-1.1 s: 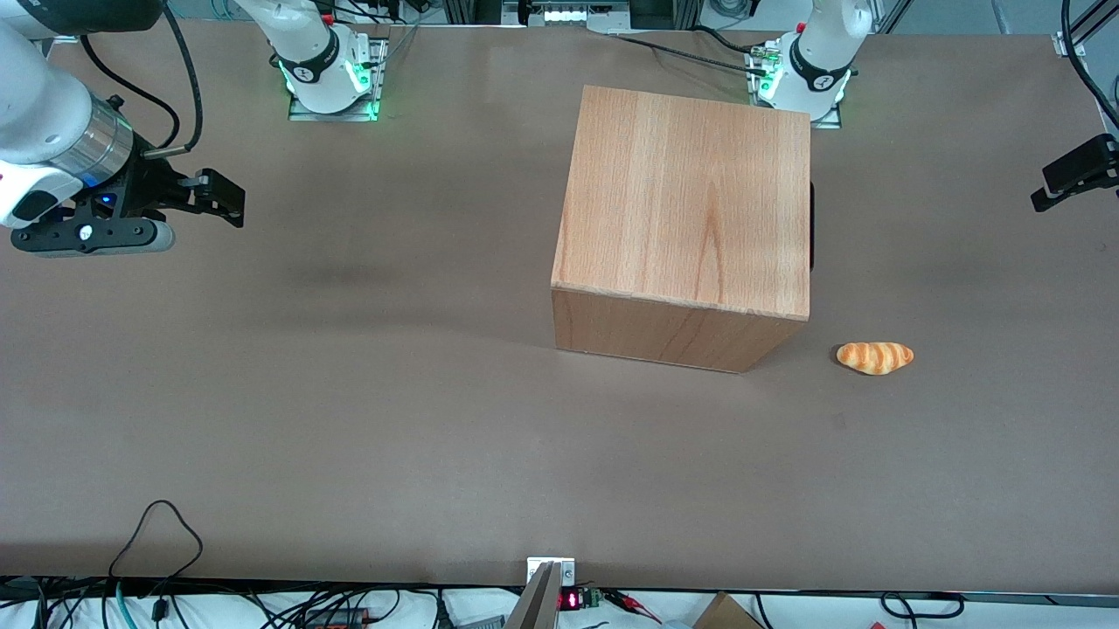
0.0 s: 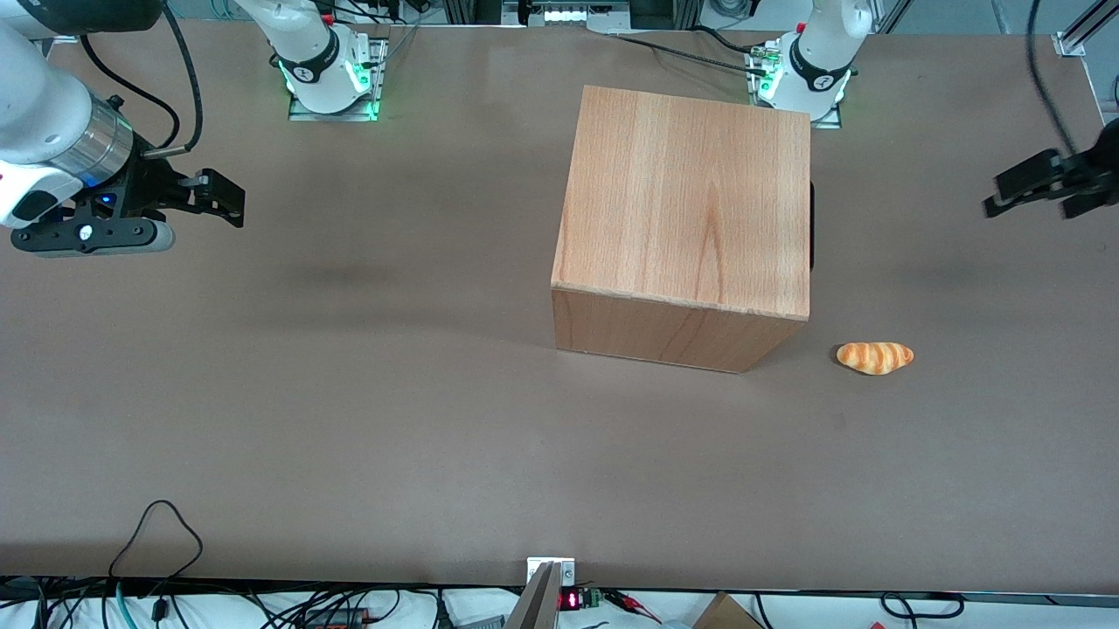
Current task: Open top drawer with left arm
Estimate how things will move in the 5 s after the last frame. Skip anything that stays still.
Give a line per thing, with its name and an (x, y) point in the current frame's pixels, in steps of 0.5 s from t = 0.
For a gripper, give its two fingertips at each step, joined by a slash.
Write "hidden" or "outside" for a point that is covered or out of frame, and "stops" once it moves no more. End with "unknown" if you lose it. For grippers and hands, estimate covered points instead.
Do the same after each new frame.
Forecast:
wooden top drawer with black handle: (733, 236) (733, 236) (733, 236) (733, 236) (733, 236) (734, 236) (745, 237) (782, 240) (815, 243) (845, 245) (868, 247)
right gripper: (986, 210)/(998, 187) (888, 241)/(895, 224) (837, 251)/(840, 238) (822, 248)/(826, 236) (814, 243)/(817, 233) (811, 241)/(814, 233) (822, 244)/(825, 236) (859, 252)/(864, 246) (894, 257)/(899, 252) (927, 262)/(932, 257) (954, 266)/(961, 259)

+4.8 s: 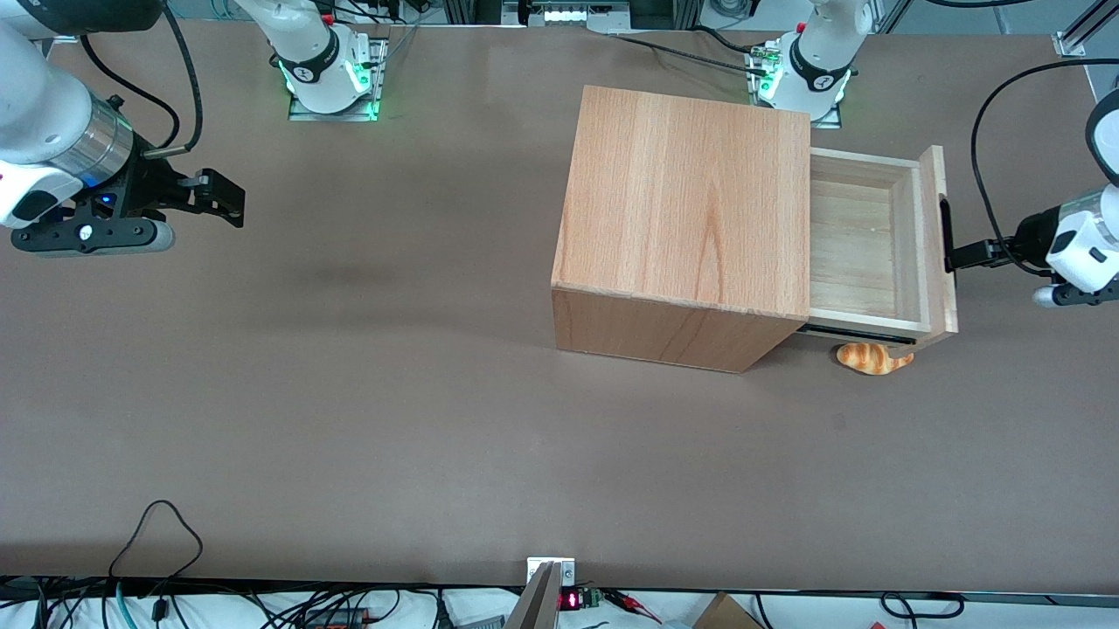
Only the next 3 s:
right gripper: (946, 264)/(949, 259) (967, 268)/(979, 260) (1042, 241)/(1062, 225) (1036, 229)/(1051, 206) (1026, 220)/(1038, 191) (1012, 218)/(1024, 188) (990, 217)/(998, 187)

